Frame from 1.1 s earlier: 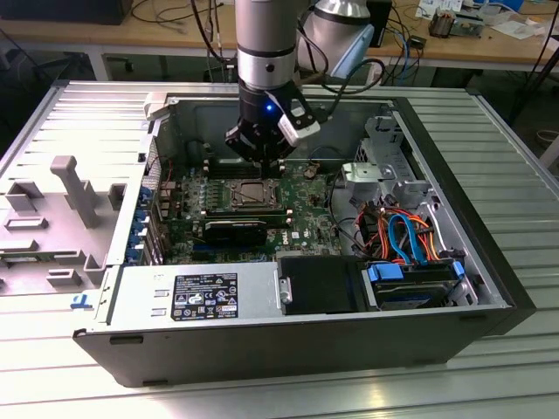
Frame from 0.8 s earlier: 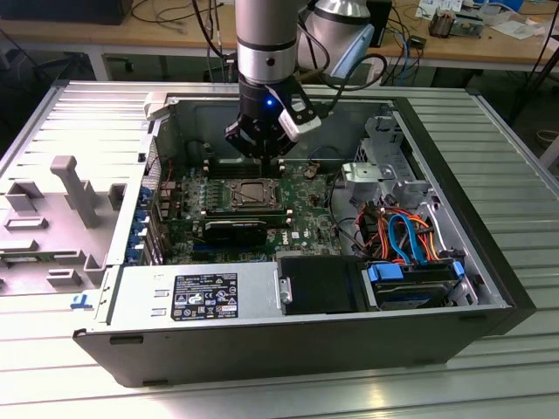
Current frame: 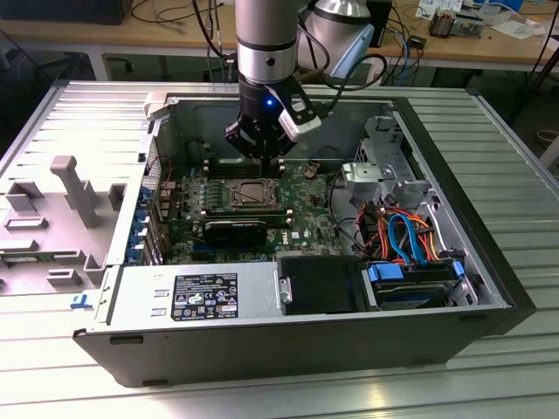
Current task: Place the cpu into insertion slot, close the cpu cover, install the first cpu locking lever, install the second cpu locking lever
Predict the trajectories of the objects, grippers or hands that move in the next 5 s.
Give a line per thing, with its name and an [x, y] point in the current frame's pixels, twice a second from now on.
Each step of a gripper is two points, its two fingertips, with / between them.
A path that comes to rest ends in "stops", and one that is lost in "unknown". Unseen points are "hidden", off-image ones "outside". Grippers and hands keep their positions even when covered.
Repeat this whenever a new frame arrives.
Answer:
gripper: [266, 172]/[265, 172] [266, 173]/[265, 173] [267, 178]/[266, 178] [267, 185]/[267, 185] [268, 191]/[267, 191] [269, 197]/[269, 197] [271, 203]/[271, 203] [268, 204]/[268, 204] [263, 206]/[263, 206] [257, 206]/[256, 206] [245, 207]/[245, 207]

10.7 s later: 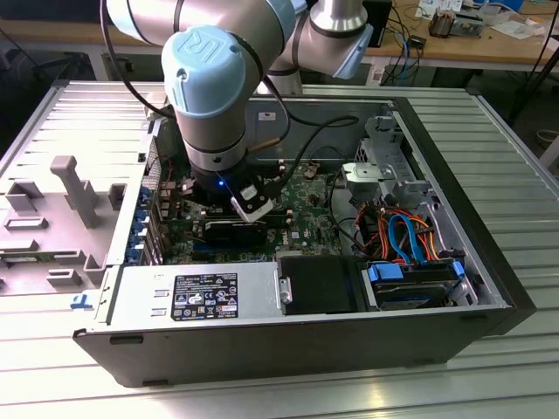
gripper: [229, 209]/[228, 209] [228, 207]/[228, 207] [229, 207]/[229, 207] [230, 205]/[229, 205] [230, 204]/[229, 204] [230, 205]/[229, 205] [230, 206]/[229, 206] [230, 206]/[229, 206] [231, 202]/[231, 202] [240, 202]/[240, 202] [249, 199]/[248, 199]

